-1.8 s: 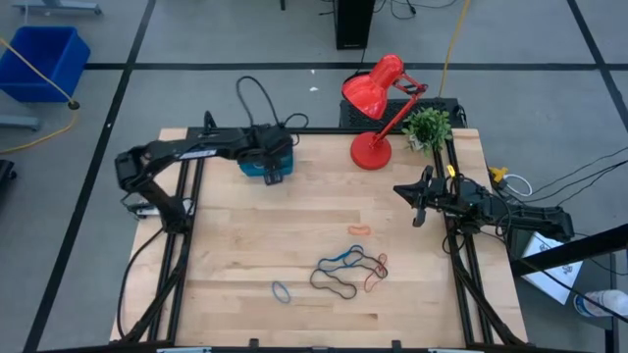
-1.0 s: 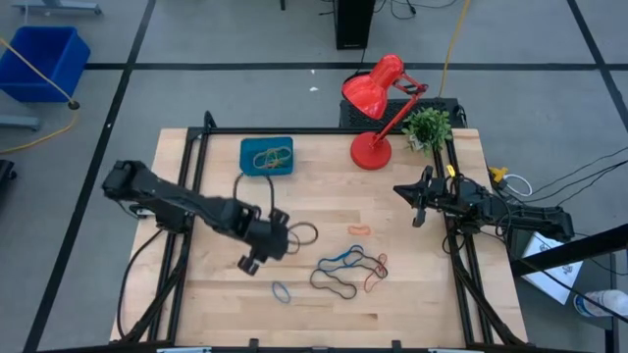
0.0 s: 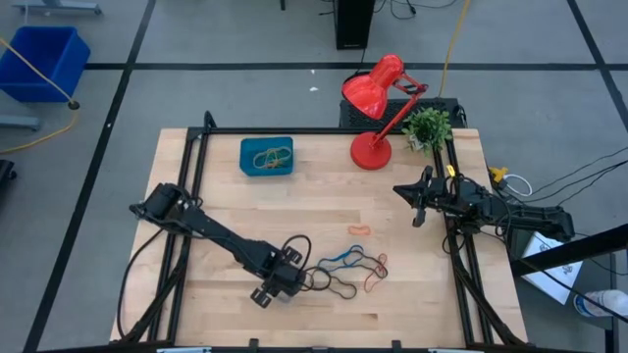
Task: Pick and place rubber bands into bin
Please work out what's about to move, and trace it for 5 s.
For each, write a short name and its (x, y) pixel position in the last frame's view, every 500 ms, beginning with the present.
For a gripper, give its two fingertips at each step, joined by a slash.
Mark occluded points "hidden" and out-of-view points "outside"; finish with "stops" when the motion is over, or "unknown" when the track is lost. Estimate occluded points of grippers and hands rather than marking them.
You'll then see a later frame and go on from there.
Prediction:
light blue rubber band: (281, 292) (281, 292) (281, 292) (281, 292) (282, 292) (283, 275) (281, 215) hidden hidden (263, 161) (263, 161)
robot's left gripper: (288, 279)/(281, 288) (287, 279)/(281, 288) (290, 279)/(285, 288) (292, 279)/(288, 289) (290, 284)/(288, 286) (284, 277)/(284, 277) (285, 210)/(285, 211) (268, 153)/(268, 154) (266, 152)/(267, 152) (269, 151)/(271, 153) (271, 147)/(275, 157)

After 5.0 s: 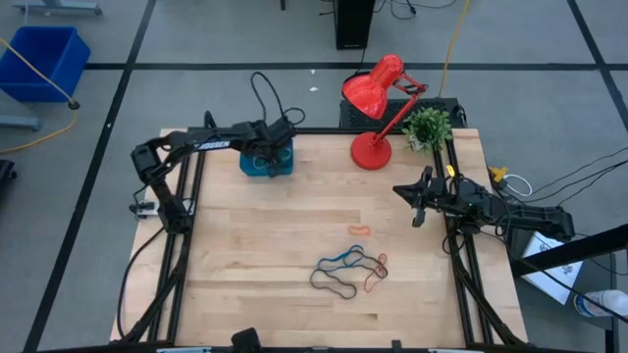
robot's left gripper: (271, 147)/(275, 157) (280, 140)/(284, 151) (262, 169)/(264, 181) (255, 177)/(258, 188) stops
robot's right gripper: (394, 189)/(394, 188) (396, 185)/(396, 185) (399, 181)/(399, 181) (399, 181)/(399, 181) (400, 189)/(400, 184) (406, 190)/(405, 179) (382, 196)/(383, 184) (356, 227)/(356, 216) (357, 233)/(358, 223) (358, 230)/(358, 227) (347, 220)/(347, 220)

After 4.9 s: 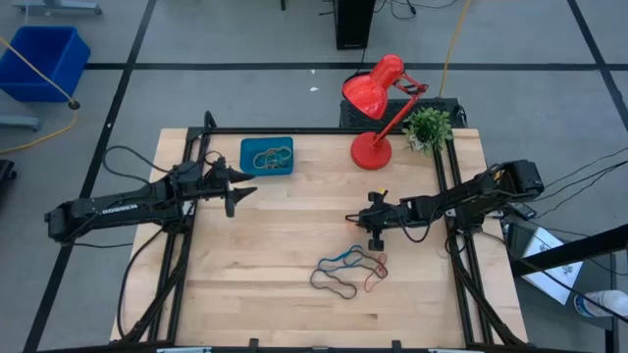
orange rubber band: (356, 224) (338, 212) (323, 203) (323, 204) (324, 204) (324, 204) (324, 203) (316, 197) (286, 173) (272, 164) (270, 165)
robot's left gripper: (255, 177)/(258, 188) (256, 178)/(259, 188) (279, 192)/(278, 205) (312, 193)/(312, 206) (322, 198)/(322, 211) (323, 202)/(323, 206) (323, 204)/(323, 204) (322, 202)/(322, 202) (288, 172)/(288, 172) (269, 165)/(269, 165) (268, 165)/(268, 166)
robot's right gripper: (353, 223)/(353, 223) (324, 202)/(324, 202) (322, 199)/(322, 199) (323, 200)/(323, 200) (324, 201)/(324, 201) (324, 202)/(324, 202) (324, 202)/(324, 201) (323, 204)/(324, 198) (332, 213)/(333, 205) (343, 246)/(341, 238) (348, 240)/(347, 233)

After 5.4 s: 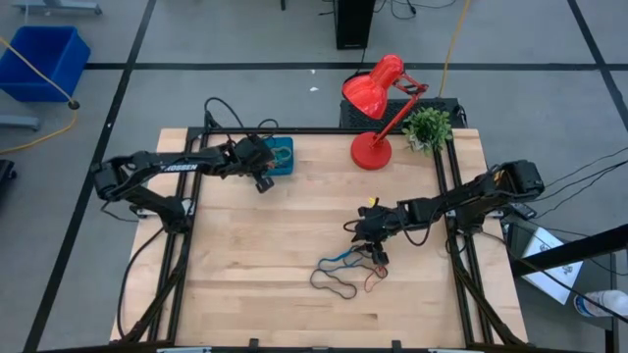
wide blue rubber band: (341, 258) (341, 258) (341, 258) (340, 258) (337, 250) (332, 229) (335, 221) stops
robot's left gripper: (268, 165)/(268, 166) (267, 164)/(269, 166) (267, 164)/(269, 166) (266, 161)/(270, 169) (264, 153)/(270, 162) (289, 169)/(291, 179) (314, 200)/(313, 211) (327, 214)/(326, 225) (329, 220)/(328, 225) stops
robot's right gripper: (351, 250)/(349, 242) (352, 249)/(351, 243) (351, 246)/(351, 246) (351, 246)/(351, 246) (343, 233)/(343, 233) (332, 205)/(332, 205) stops

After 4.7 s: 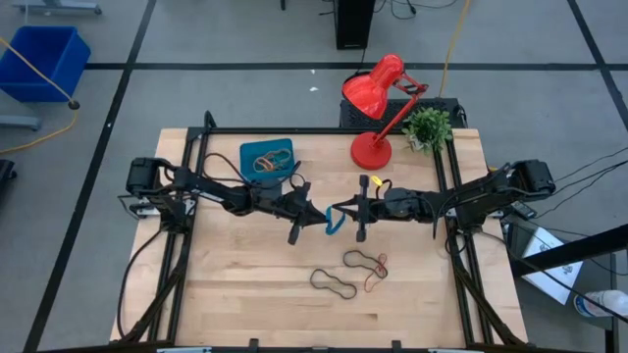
wide blue rubber band: (335, 221) (333, 222) (320, 208) (291, 183) (286, 174) (277, 164) (277, 161) (278, 160) (276, 160) (277, 161) hidden
robot's left gripper: (330, 221)/(329, 221) (329, 221)/(329, 221) (319, 207)/(319, 207) (288, 180)/(288, 180) (284, 165)/(284, 165) (272, 150)/(272, 150) (268, 159)/(268, 160) (262, 156)/(262, 157) (253, 144)/(254, 147) (263, 159)/(264, 163) (285, 172)/(285, 175)
robot's right gripper: (332, 204)/(332, 203) (331, 206)/(332, 200) (337, 216)/(338, 206) (340, 227)/(341, 217) (342, 240)/(342, 231) (343, 242)/(343, 233) (343, 242)/(343, 233) (345, 247)/(343, 238) (348, 248)/(346, 239) (349, 248)/(347, 238) (359, 255)/(356, 247)

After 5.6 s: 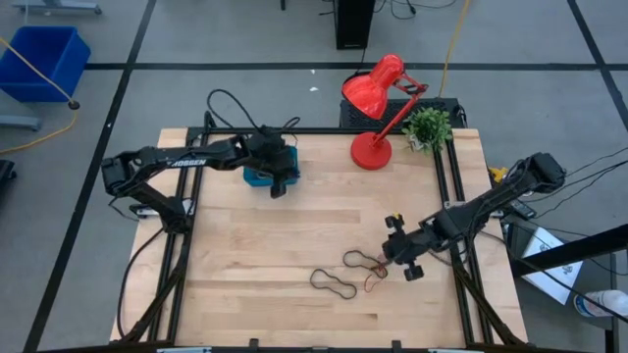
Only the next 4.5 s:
red rubber band: (376, 273) (376, 273) (376, 273) (376, 273) (376, 273) (376, 269) (371, 245) (347, 207) (340, 218) (342, 225)
robot's left gripper: (299, 175)/(299, 178) (301, 174)/(301, 178) (301, 174)/(301, 178) (301, 174)/(302, 177) (301, 174)/(302, 177) (301, 171)/(302, 174) (301, 171)/(302, 174) (315, 191)/(315, 194) (327, 214)/(326, 218) (334, 224)/(332, 230)
robot's right gripper: (386, 256)/(384, 250) (387, 258)/(385, 254) (388, 259)/(384, 251) (386, 262)/(380, 252) (385, 262)/(380, 255) (381, 258)/(380, 257) (370, 226)/(370, 226) (346, 206)/(346, 206) (335, 210)/(335, 210) (335, 210)/(335, 210)

